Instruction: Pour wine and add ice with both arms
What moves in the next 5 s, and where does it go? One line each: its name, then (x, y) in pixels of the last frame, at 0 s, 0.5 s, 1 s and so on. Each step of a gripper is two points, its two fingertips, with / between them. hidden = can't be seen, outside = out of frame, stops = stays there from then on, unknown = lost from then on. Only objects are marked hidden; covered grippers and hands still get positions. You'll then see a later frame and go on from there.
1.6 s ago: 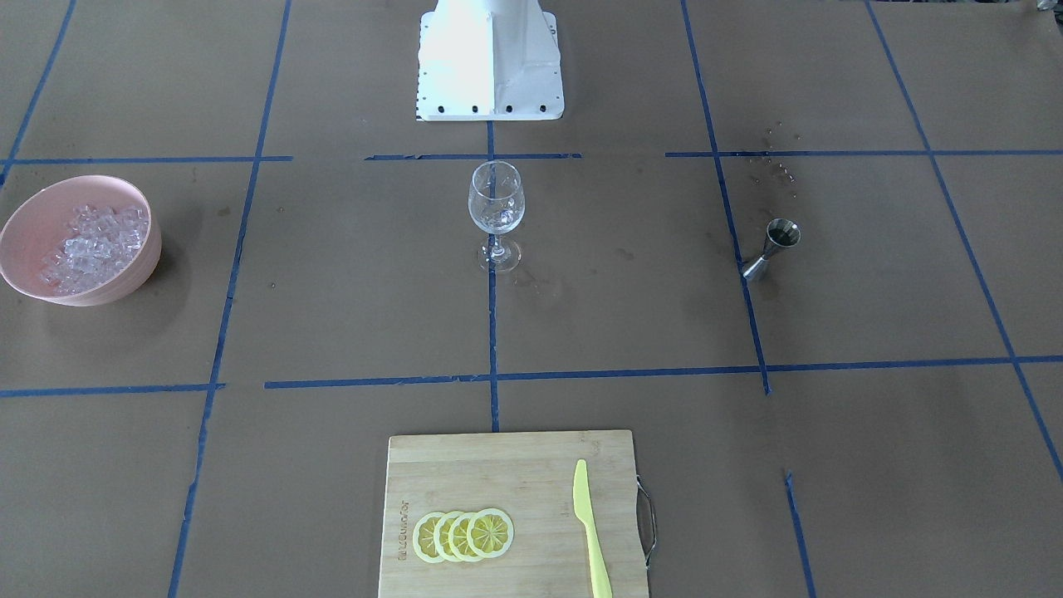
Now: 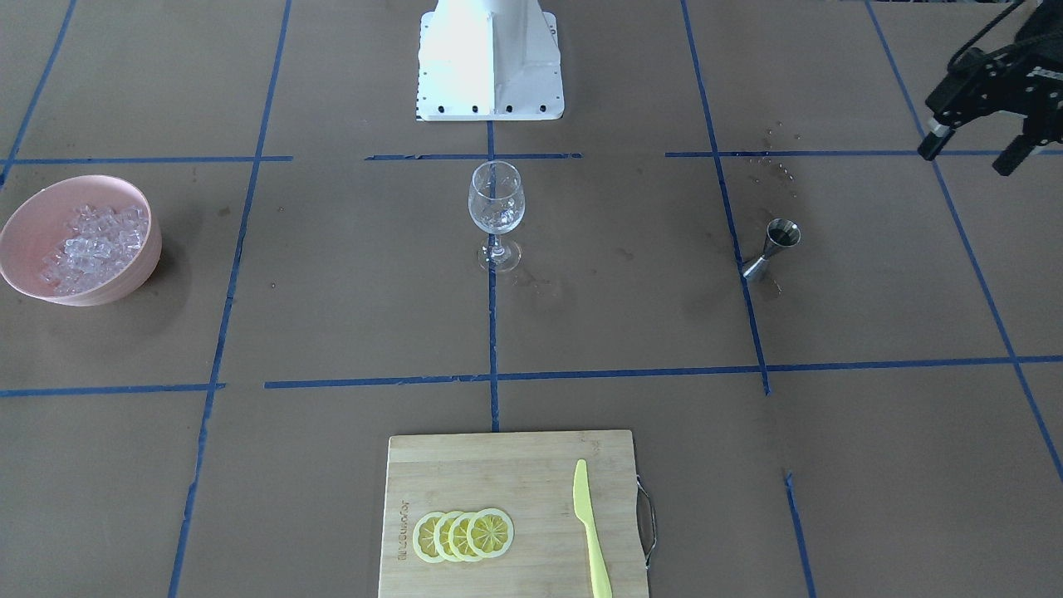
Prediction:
robot's left gripper: (998, 171)/(928, 157) (876, 159)/(818, 148) (819, 159)/(767, 156) (792, 159)/(740, 162) (784, 182)/(732, 189) (792, 209)/(743, 218) (781, 229)/(737, 237) (797, 246)/(756, 255) (788, 259)/(753, 268) (778, 267)/(766, 269) (789, 260)/(777, 263)
robot's right gripper: outside outside outside outside outside (40, 238)/outside (49, 235)/outside stops

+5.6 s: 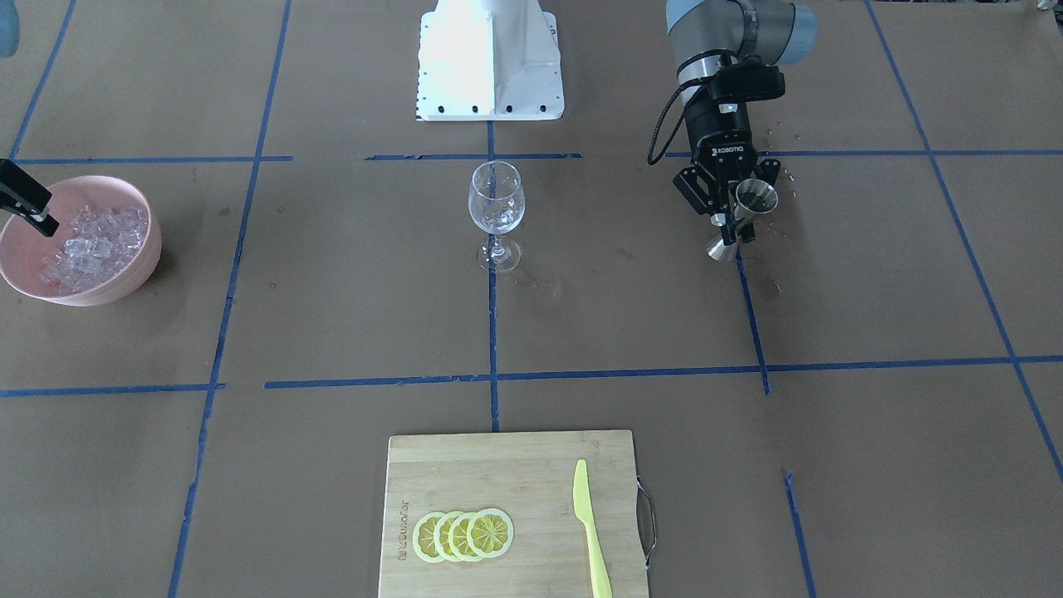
steel jigger: (742, 218) (676, 201) (609, 185) (568, 174) (556, 170) (554, 169) (554, 167) (555, 166) stops
robot's left gripper: (751, 242)/(737, 244) (675, 227)/(658, 228) (616, 217)/(599, 218) (569, 196)/(554, 196) (565, 194)/(552, 196) (568, 190)/(557, 194) (567, 189)/(558, 193) (564, 185)/(558, 190) (566, 182)/(561, 188) stops

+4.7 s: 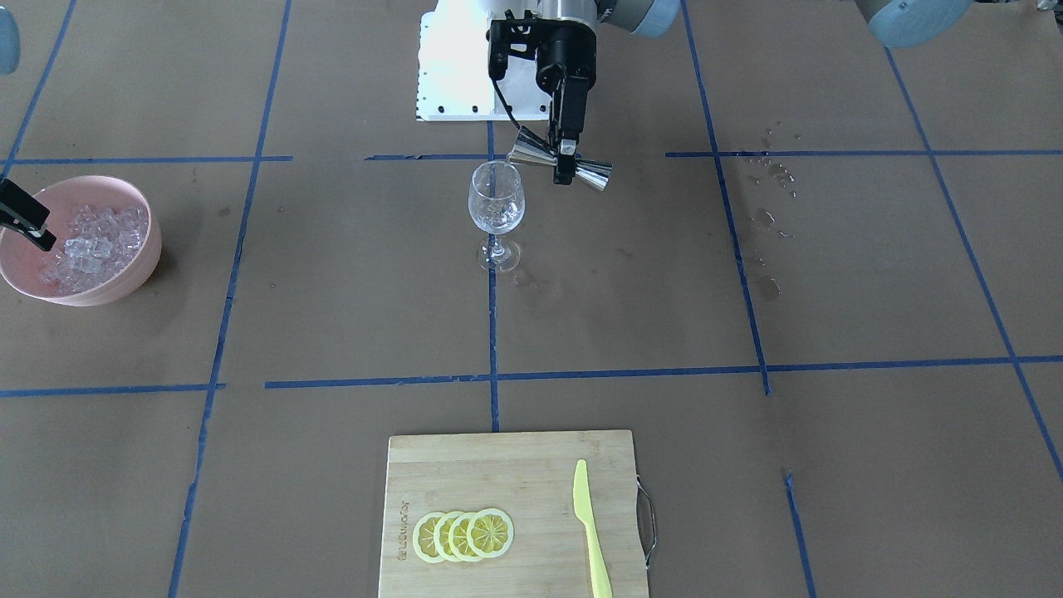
steel jigger: (558, 161) (560, 160) (563, 158) (598, 161) (645, 165) (695, 169) (745, 174) (771, 175) (790, 176) (805, 177) (809, 178)
robot's left gripper: (567, 178)/(564, 184) (568, 175)/(567, 182) (569, 174)/(567, 181) (588, 174)/(585, 181) (644, 178)/(637, 185) (728, 188)/(718, 195) (762, 192)/(751, 199) (786, 193)/(774, 200) (805, 192)/(792, 200) (819, 192)/(806, 199) (820, 192)/(807, 199)
robot's right gripper: (50, 247)/outside (50, 248)/outside (51, 249)/outside (51, 250)/outside (60, 254)/outside (86, 254)/(21, 258) (105, 252)/(44, 258) (108, 253)/(54, 258) (106, 255)/(63, 258) (104, 253)/(76, 256) (99, 253)/(80, 255)

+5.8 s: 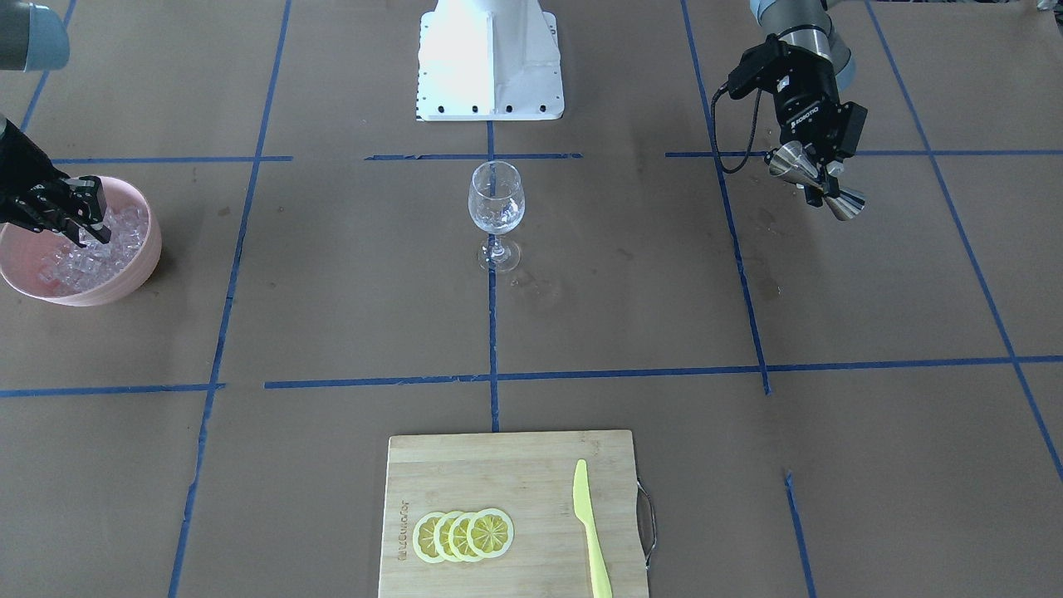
steel jigger: (816, 181) (813, 193) (814, 205) (819, 218) (800, 229) (797, 231) (794, 234) (791, 236) (785, 239) stops
clear ice cube: (93, 238) (93, 234) (94, 228) (99, 217) (105, 206) (111, 203) (117, 199) (123, 196) (142, 196) (158, 195) (169, 192)
robot's left gripper: (831, 197)/(818, 204) (827, 211)/(810, 214) (819, 229)/(803, 229) (826, 241)/(811, 240) (801, 252)/(788, 251) (798, 256)/(786, 255) (796, 257)/(784, 256) (792, 258)/(779, 257) (792, 258)/(771, 257) (788, 258)/(761, 256) (789, 253)/(734, 247)
robot's right gripper: (108, 241)/(90, 244) (109, 237)/(90, 240) (108, 235)/(90, 238) (116, 223)/(97, 227) (121, 211)/(103, 216) (123, 205)/(105, 210) (126, 202)/(108, 208) (136, 201)/(119, 206) (167, 202)/(150, 208) (178, 201)/(160, 207) (185, 199)/(167, 206)

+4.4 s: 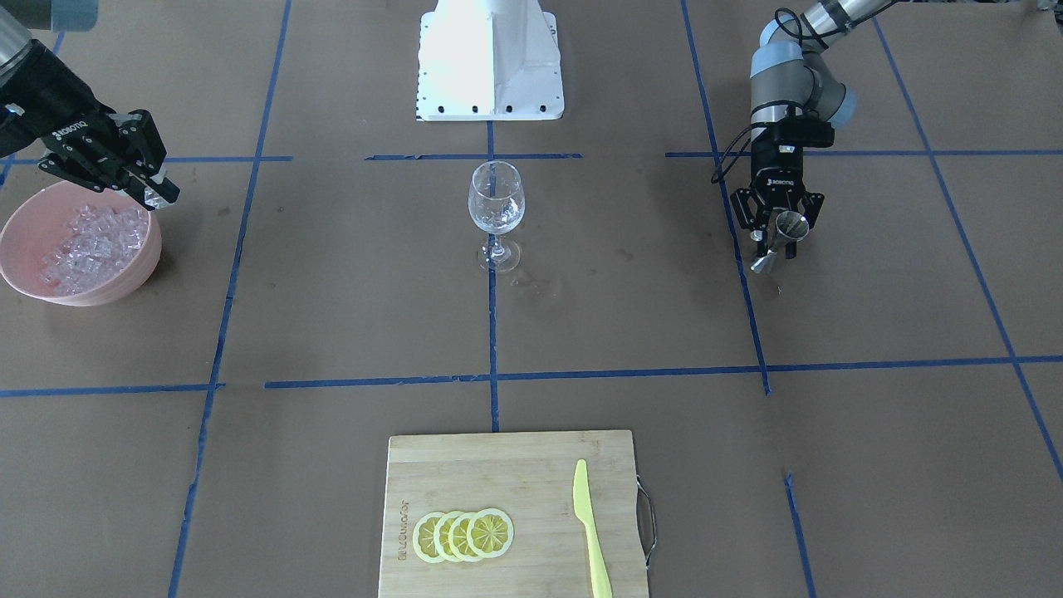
clear ice cube: (156, 196) (165, 193) (185, 188) (213, 183) (269, 178) (326, 173) (408, 170) (451, 168) (481, 169) (489, 193) (497, 214)
robot's left gripper: (788, 258)/(765, 257) (792, 253)/(738, 248) (788, 248)/(734, 240) (800, 227)/(747, 214) (802, 202)/(752, 186) (790, 175)/(741, 158) (797, 165)/(745, 153) (823, 164)/(767, 159) (847, 168)/(787, 164) (873, 172)/(810, 166) (906, 177)/(838, 174)
robot's right gripper: (176, 201)/(159, 207) (183, 199)/(165, 206) (198, 195)/(181, 203) (226, 189)/(209, 197) (270, 181)/(253, 190) (344, 175)/(327, 185) (429, 172)/(411, 181) (477, 173)/(459, 182) (497, 166)/(480, 174) (510, 161)/(492, 170) (528, 148)/(471, 176)

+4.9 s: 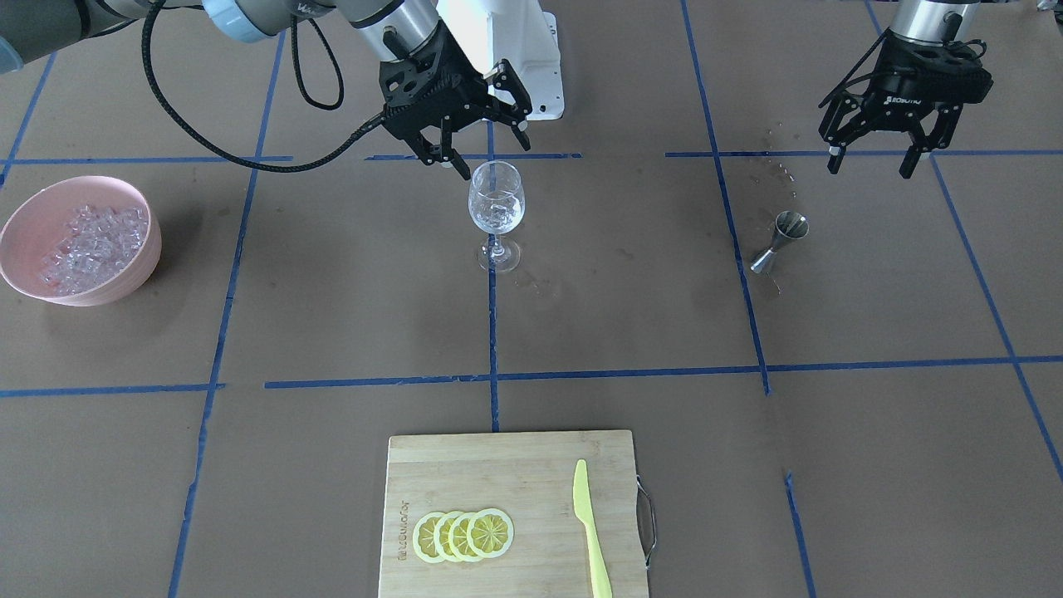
robot's left gripper: (901, 176)/(835, 171) (944, 196)/(868, 190) (1041, 241)/(959, 232) outside/(1060, 246) outside outside outside outside outside outside outside
robot's right gripper: (526, 151)/(476, 177) (504, 148)/(440, 174) (418, 186)/(347, 206) (264, 246)/(183, 262) (85, 273)/outside outside outside outside outside outside outside

